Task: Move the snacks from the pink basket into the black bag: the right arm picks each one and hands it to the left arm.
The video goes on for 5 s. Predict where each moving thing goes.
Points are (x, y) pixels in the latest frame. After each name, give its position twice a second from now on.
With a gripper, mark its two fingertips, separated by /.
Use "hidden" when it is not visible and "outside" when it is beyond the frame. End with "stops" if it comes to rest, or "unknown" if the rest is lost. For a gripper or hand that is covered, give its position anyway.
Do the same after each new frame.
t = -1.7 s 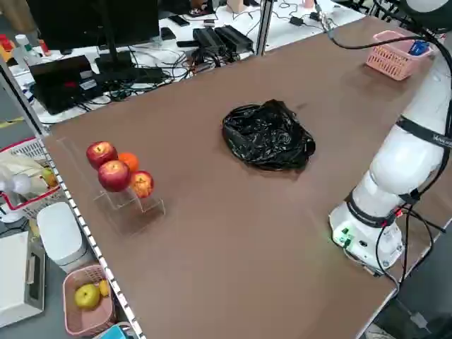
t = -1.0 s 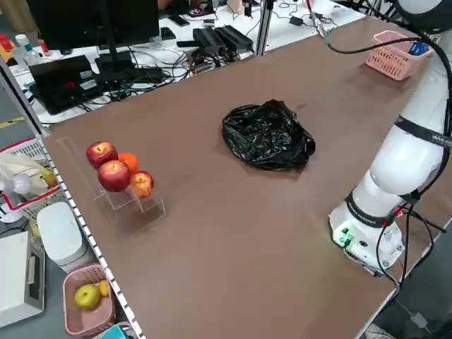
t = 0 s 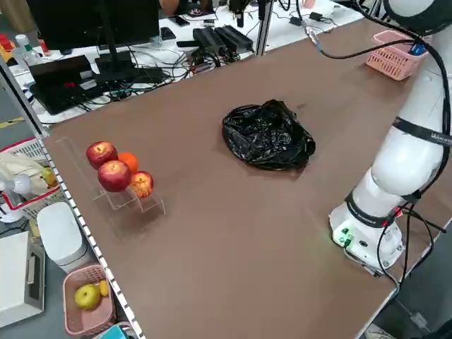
left gripper: (240, 27)/(261, 20) (236, 28)/(258, 23) (232, 29)/(254, 26) (228, 30)/(250, 29) (227, 30)/(249, 31) (227, 30)/(249, 30) (228, 28)/(250, 27) (229, 26)/(251, 24) outside outside outside
right gripper: (417, 37)/(428, 40) (415, 39)/(427, 43) (414, 42)/(426, 46) (412, 45)/(424, 49) (412, 45)/(424, 50) (412, 46)/(424, 50) (412, 46)/(424, 50) (412, 46)/(424, 50) (413, 46)/(423, 50) (414, 46)/(422, 51) (412, 44)/(420, 48)

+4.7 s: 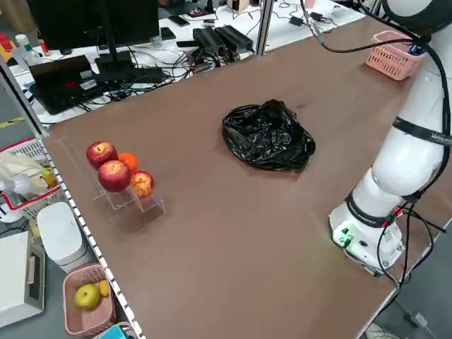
blue cookie box: (415, 51) (414, 47) (412, 42) (408, 35) (402, 22) (395, 10) (384, 7) (373, 4) (362, 1) (352, 3) (343, 5)
left gripper: outside outside outside (224, 27)/(245, 25) (221, 28)/(242, 26) (218, 29)/(239, 28) (242, 23)/(260, 25) (267, 16)/(280, 22) (291, 10)/(301, 20) (305, 5)/(316, 12) (319, 0)/(332, 5)
right gripper: (414, 47)/(422, 51) (411, 42)/(419, 46) (409, 37)/(417, 42) (405, 30)/(413, 34) (398, 18)/(406, 22) (392, 6)/(400, 10) (383, 4)/(390, 8) (374, 2)/(381, 6) (364, 0)/(371, 4) (360, 0)/(367, 5) (355, 0)/(362, 6)

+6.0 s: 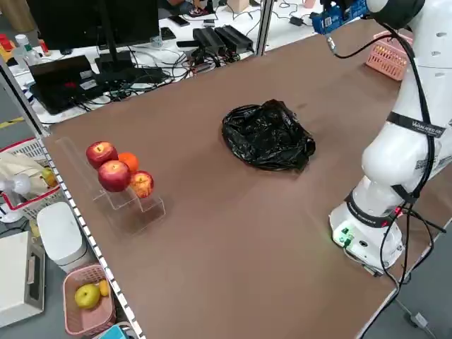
blue cookie box: (339, 16) (339, 16) (331, 22) (314, 35) (294, 72) (274, 109) (266, 118) (262, 120) (258, 122) stops
left gripper: (328, 11)/(345, 20) (331, 10)/(344, 21) (326, 14)/(337, 25) (311, 25)/(319, 34) (292, 62)/(299, 72) (273, 100)/(278, 110) (264, 104)/(272, 113) (259, 101)/(269, 108) (253, 97)/(267, 103) (250, 67)/(264, 69) (248, 37)/(262, 34)

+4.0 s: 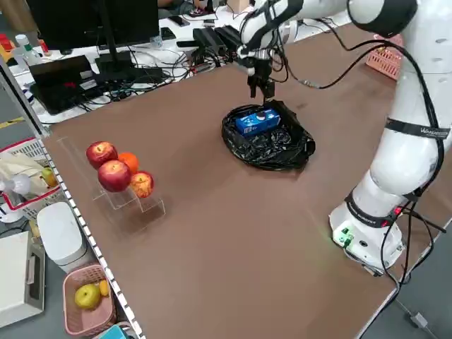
left gripper: (253, 97)/(267, 103) (250, 67)/(264, 69) (248, 37)/(262, 34) (247, 18)/(262, 12) (249, 15)/(267, 10) (251, 12)/(273, 7) (251, 12)/(273, 7) (251, 12)/(273, 6) (251, 12)/(273, 5) stops
right gripper: outside outside outside (402, 40)/(417, 44) (400, 43)/(412, 48) (398, 47)/(406, 52) stops

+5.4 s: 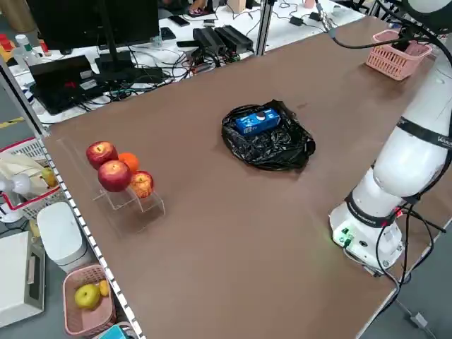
yellow chip bag: hidden hidden (401, 53) (400, 49) (402, 49) (405, 49) (405, 45) (405, 38) (401, 26) (388, 9) (377, 7)
right gripper: (395, 47)/(403, 52) (395, 46)/(402, 50) (396, 46)/(401, 48) (398, 47)/(401, 49) (400, 48)/(403, 50) (403, 49)/(406, 51) (405, 43)/(409, 45) (407, 34)/(411, 36) (406, 20)/(409, 23) (394, 6)/(398, 8) (384, 6)/(388, 8)

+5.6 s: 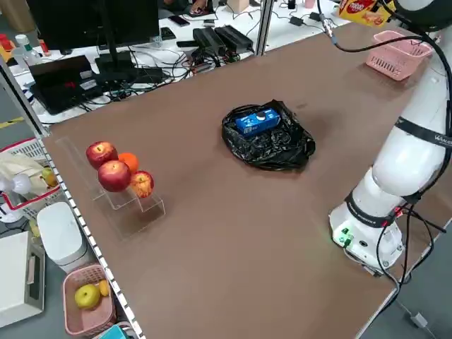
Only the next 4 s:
yellow chip bag: (364, 10) (360, 14) (355, 18) (353, 20) (354, 19) (355, 19) (355, 20) (344, 24) (330, 30)
left gripper: (290, 2)/(292, 9) (304, 3)/(308, 11) (319, 3)/(323, 12) (329, 4)/(334, 14) (333, 4)/(338, 16) (335, 7)/(339, 16) (336, 10)/(338, 16) (325, 17)/(328, 22) (311, 24)/(314, 29)
right gripper: (373, 9)/(376, 11) (368, 14)/(372, 16) (364, 19)/(367, 21) (361, 22)/(365, 24) (362, 21)/(366, 23) (362, 21)/(366, 24) (362, 22)/(366, 24) (365, 24)/(371, 21) (368, 26)/(379, 16)

